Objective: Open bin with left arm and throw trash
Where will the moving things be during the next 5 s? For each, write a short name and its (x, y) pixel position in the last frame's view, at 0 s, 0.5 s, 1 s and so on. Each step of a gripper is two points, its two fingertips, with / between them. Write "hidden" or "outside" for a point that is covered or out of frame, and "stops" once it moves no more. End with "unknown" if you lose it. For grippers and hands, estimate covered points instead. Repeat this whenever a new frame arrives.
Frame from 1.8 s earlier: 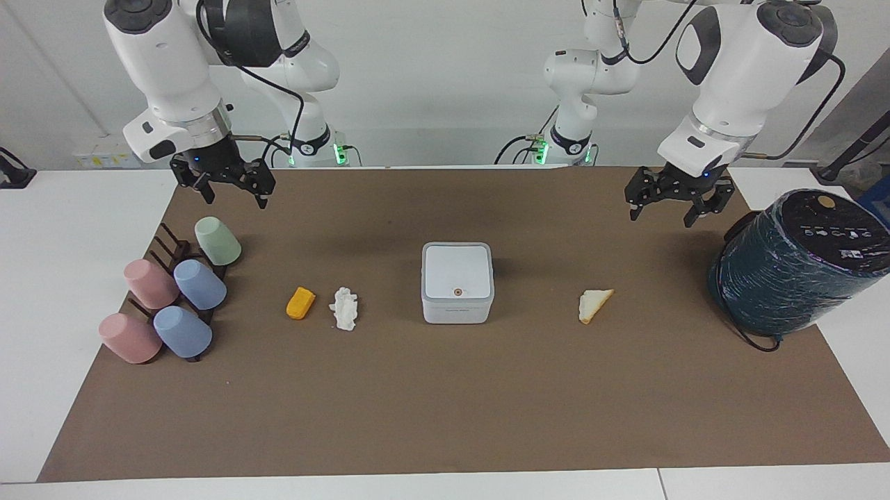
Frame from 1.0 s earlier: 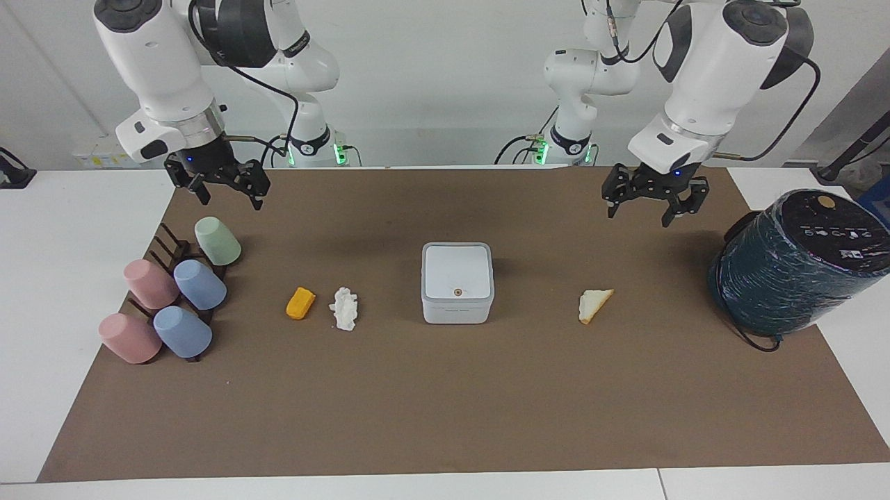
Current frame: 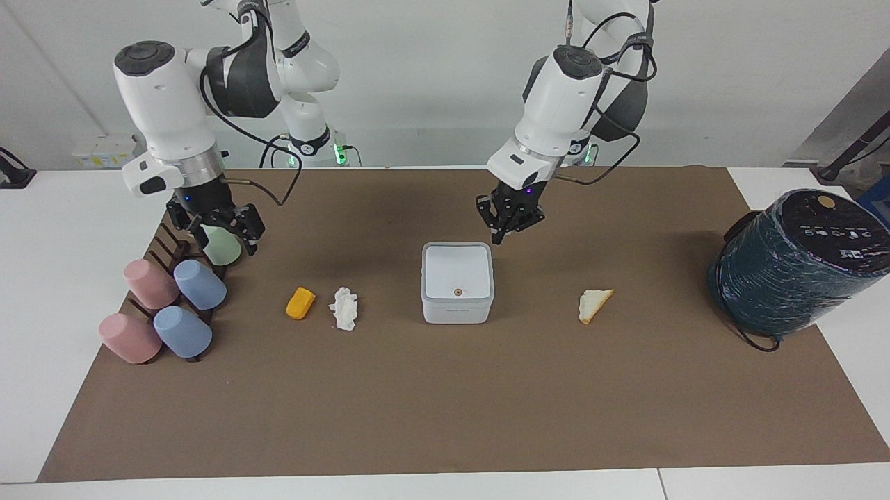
orange food chunk: (300, 303) (300, 303) (300, 303) (299, 304) (302, 302) (329, 287) (388, 272) (439, 278) (460, 287) (467, 289) (469, 289)
robot's left gripper: (496, 241)/(497, 241) (470, 261)/(471, 261) (460, 277)/(461, 277) (451, 284)/(452, 284) (453, 273)/(453, 273) (515, 257)/(515, 257) (568, 265)/(576, 265) (600, 280)/(644, 287) (593, 287)/(635, 301) (581, 296)/(618, 312) (576, 297)/(608, 311)
robot's right gripper: (205, 245)/(250, 251) (226, 291)/(268, 296) (257, 321)/(297, 322) (277, 313)/(316, 314) (302, 314)/(318, 314) (312, 289)/(328, 292) (374, 276)/(386, 283) (428, 283)/(440, 290) (427, 273)/(454, 288) (372, 291)/(400, 310) (328, 302)/(362, 316)

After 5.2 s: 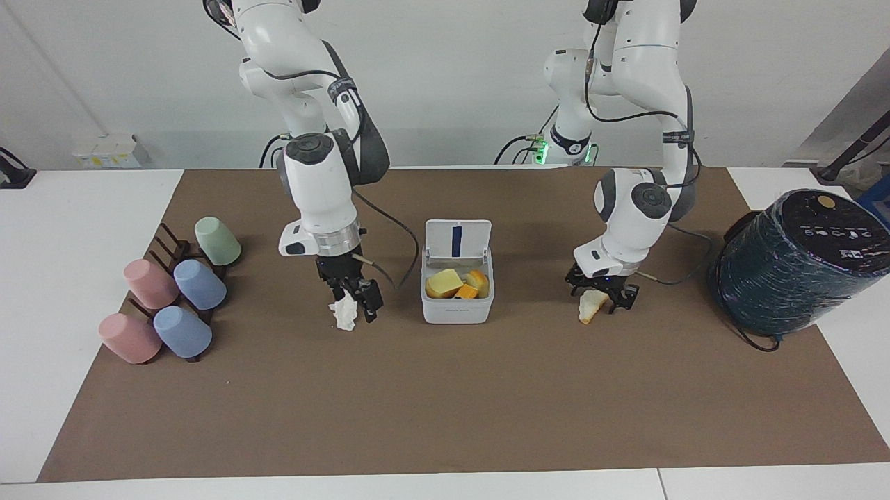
crumpled white tissue: (343, 308) (343, 308) (337, 313) (322, 321) (304, 310) (303, 301) (318, 288) (377, 290) (414, 293) (448, 298) (460, 286)
triangular bread piece: (594, 304) (592, 303) (552, 280) (494, 257) (465, 261) (457, 280) (465, 284) stops
robot's left gripper: (581, 300)/(603, 310) (585, 303)/(594, 306) (539, 270)/(544, 271) (467, 258)/(471, 258) (451, 269)/(457, 269) (441, 267)/(471, 268) (505, 257)/(537, 255) (620, 251)/(654, 252) (665, 217)/(705, 218) (664, 213)/(715, 214) (656, 214)/(706, 217)
robot's right gripper: (316, 302)/(354, 311) (320, 306)/(357, 309) (333, 312)/(348, 314) (312, 319)/(316, 319) (300, 301)/(303, 302) (308, 290)/(311, 292) (318, 284)/(320, 286) (382, 290)/(384, 292) (437, 292)/(439, 294) (470, 295)/(473, 297) (460, 278)/(462, 280)

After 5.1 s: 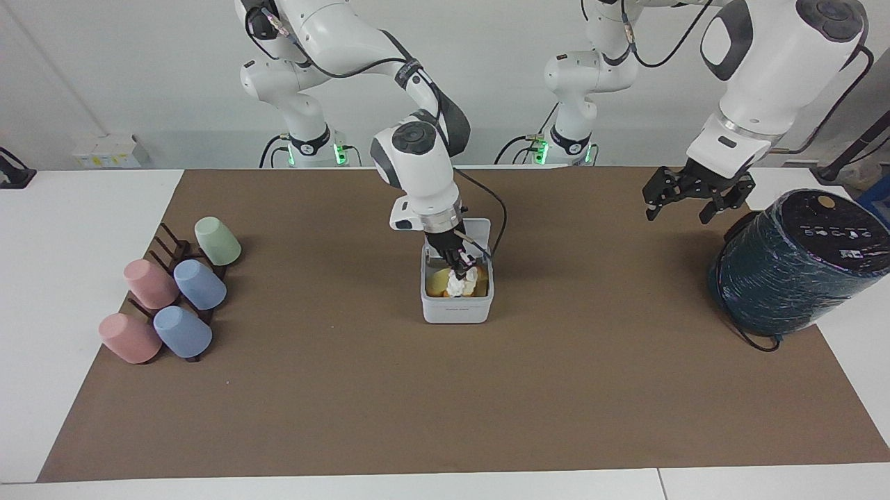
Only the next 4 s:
robot's right gripper: (458, 276)/(461, 278) (432, 271)/(453, 290) (413, 272)/(442, 291) (354, 277)/(389, 292) (261, 267)/(302, 278) (195, 242)/(241, 252) (211, 211)/(258, 221) (208, 201)/(257, 207) (213, 197)/(262, 201)

